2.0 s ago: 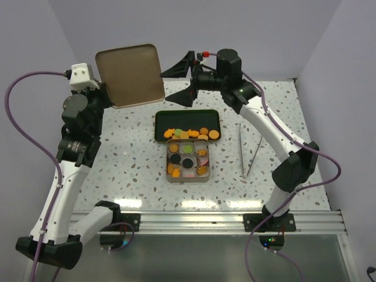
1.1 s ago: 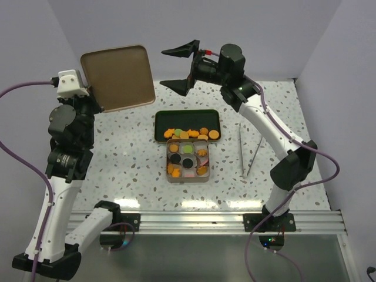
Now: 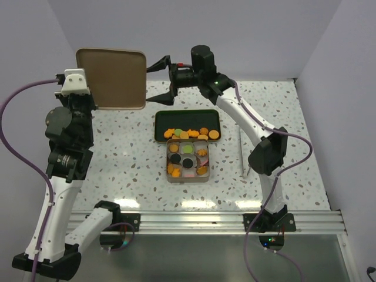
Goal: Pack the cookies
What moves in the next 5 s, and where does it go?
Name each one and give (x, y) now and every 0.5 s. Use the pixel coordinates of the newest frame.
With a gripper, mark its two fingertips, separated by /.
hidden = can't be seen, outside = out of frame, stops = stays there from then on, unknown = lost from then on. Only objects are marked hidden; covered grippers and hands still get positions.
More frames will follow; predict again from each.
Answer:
bronze square tin lid: (112, 79) (112, 78) (110, 79) (126, 77) (152, 74) (177, 72) (192, 122) (200, 149) (199, 148) (196, 152) (194, 157)
robot's left gripper: (79, 80)/(79, 80) (78, 75)/(78, 75) (76, 76)/(76, 76) (77, 80)/(77, 80) (92, 85)/(94, 85) (100, 91)/(118, 95) (120, 98)/(139, 100) (136, 132)/(150, 128) (147, 154)/(157, 148) (153, 157)/(161, 150) (156, 157)/(163, 151)
robot's right gripper: (141, 74)/(146, 100) (139, 81)/(146, 107) (126, 87)/(133, 110) (127, 84)/(128, 89) (138, 71)/(138, 74) (192, 68)/(191, 70) (202, 111)/(202, 113) (211, 147)/(212, 148) (209, 141)/(210, 142) (207, 146)/(207, 147) (206, 151)/(207, 153)

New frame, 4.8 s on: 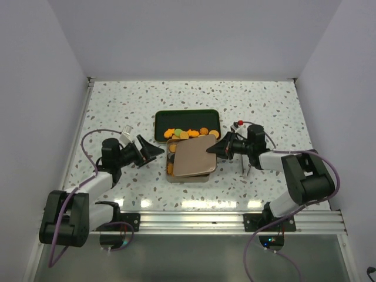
bronze square tin lid: (194, 156) (193, 158) (194, 161) (194, 163) (193, 161) (191, 159) (190, 157) (189, 157) (190, 158) (193, 159) (193, 160)
robot's left gripper: (155, 157)/(163, 150) (156, 158)/(164, 152) (158, 161)/(166, 155) (159, 162)/(167, 156) (162, 163)/(170, 157) (164, 164)/(173, 159) (166, 166)/(176, 160) (167, 166)/(177, 160) (169, 164)/(174, 162) (171, 162)/(174, 161) (162, 164)/(173, 160)
robot's right gripper: (206, 151)/(207, 152) (207, 157)/(208, 159) (207, 154)/(211, 159) (208, 157)/(212, 161) (205, 152)/(209, 156) (202, 152)/(207, 158) (203, 152)/(209, 158) (199, 152)/(209, 160) (199, 154)/(210, 162) (201, 157)/(216, 165) (206, 157)/(224, 164)

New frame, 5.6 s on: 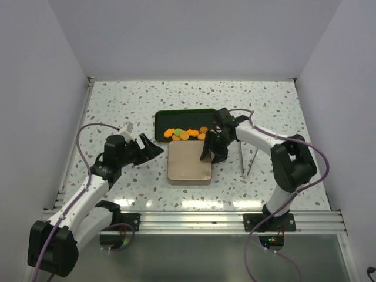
bronze square tin lid: (190, 161) (157, 163) stops
square tin filled with cookies: (190, 163) (158, 166) stops
robot's left gripper: (150, 155)/(162, 150) (141, 152)/(155, 147) (123, 144)/(141, 137) (102, 150)/(122, 143) (105, 151)/(124, 147) (105, 139)/(124, 135) (111, 135)/(130, 134) stops
robot's right gripper: (201, 160)/(211, 163) (171, 162)/(181, 166) (177, 145)/(195, 145) (214, 152)/(233, 147) (216, 154)/(236, 147) (218, 151)/(239, 145) (219, 153)/(239, 147) (225, 143)/(247, 140) (242, 140)/(262, 140) (250, 134)/(270, 137) (248, 132)/(267, 135)

